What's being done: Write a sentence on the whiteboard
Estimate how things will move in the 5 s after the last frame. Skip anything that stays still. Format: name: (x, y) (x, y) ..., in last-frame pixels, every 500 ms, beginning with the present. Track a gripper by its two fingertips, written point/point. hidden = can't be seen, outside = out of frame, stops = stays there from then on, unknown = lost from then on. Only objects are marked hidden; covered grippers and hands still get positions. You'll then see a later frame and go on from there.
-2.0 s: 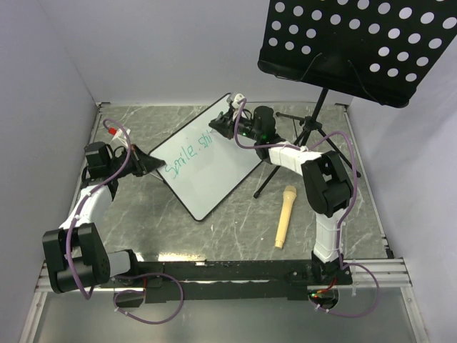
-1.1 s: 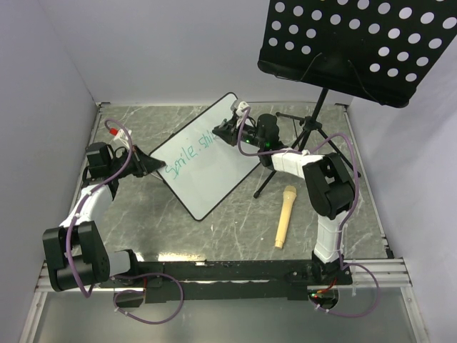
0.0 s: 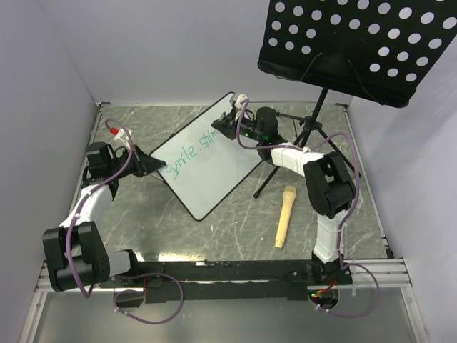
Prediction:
green marker: (218, 121) (220, 120) (221, 122) (222, 122) (223, 120) (224, 118) (224, 119) (225, 118) (225, 116) stops
robot's right gripper: (212, 124)/(213, 122) (214, 121)/(214, 120) (215, 124)/(215, 123) (217, 128)/(218, 126) (218, 124)/(218, 123) (218, 120)/(219, 118) (217, 121)/(218, 120) (217, 120)/(218, 119) (220, 117)/(221, 115) stops

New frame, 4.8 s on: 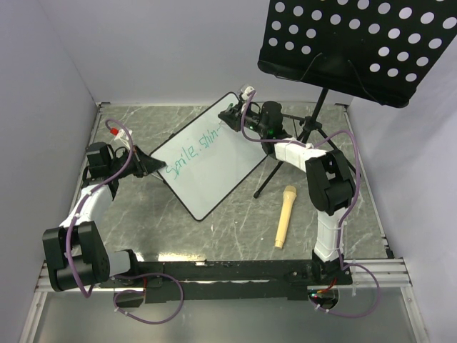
green marker: (226, 113) (226, 114) (225, 115) (223, 116) (222, 118) (223, 121) (223, 123) (226, 123) (227, 119) (230, 117) (233, 117)
robot's right gripper: (219, 114)/(220, 113) (219, 117)/(220, 116) (218, 117)/(219, 116) (216, 118)/(217, 117) (215, 120)/(216, 119) (216, 125)/(217, 124) (217, 127)/(218, 126) (220, 125)/(221, 124) (221, 120)/(222, 118) (222, 119)/(223, 118) (227, 118)/(228, 117)

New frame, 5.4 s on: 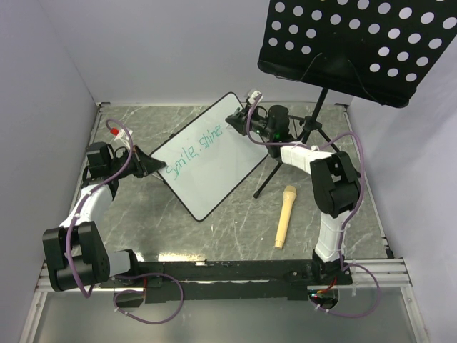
green marker: (233, 117) (238, 110) (235, 108) (233, 107) (232, 108) (230, 109) (231, 115) (232, 117) (232, 111) stops
robot's right gripper: (227, 118)/(228, 117) (231, 112)/(231, 111) (228, 109)/(229, 108) (225, 109)/(226, 107) (223, 105)/(224, 104) (222, 108)/(223, 107) (224, 117)/(225, 116) (225, 121)/(226, 120) (225, 111)/(226, 110) stops

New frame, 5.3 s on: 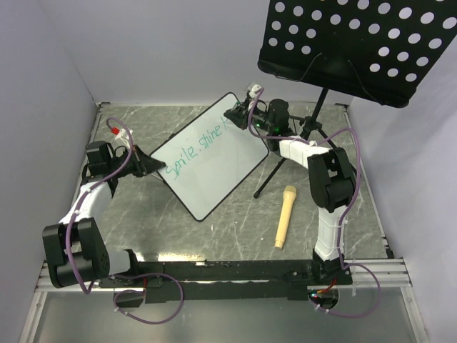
robot's right gripper: (224, 114)/(225, 112) (224, 117)/(225, 115) (224, 116)/(225, 115) (225, 114)/(226, 112) (226, 113)/(227, 112) (227, 117)/(228, 116) (227, 120)/(228, 119) (226, 121)/(227, 120) (224, 120)/(225, 119) (225, 117)/(226, 116) (230, 106)/(231, 104)

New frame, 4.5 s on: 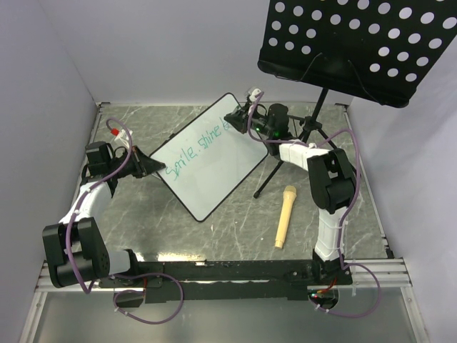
green marker: (231, 116) (237, 105) (237, 106) (237, 107) (236, 108) (236, 109) (235, 109) (235, 110) stops
robot's right gripper: (225, 117)/(226, 116) (230, 106)/(231, 104) (230, 107)/(231, 106) (230, 109)/(231, 107) (230, 110)/(231, 108) (228, 111)/(229, 110) (227, 111)/(228, 110) (227, 112)/(228, 111) (228, 115)/(229, 113) (229, 119)/(230, 117) (228, 114)/(229, 113)

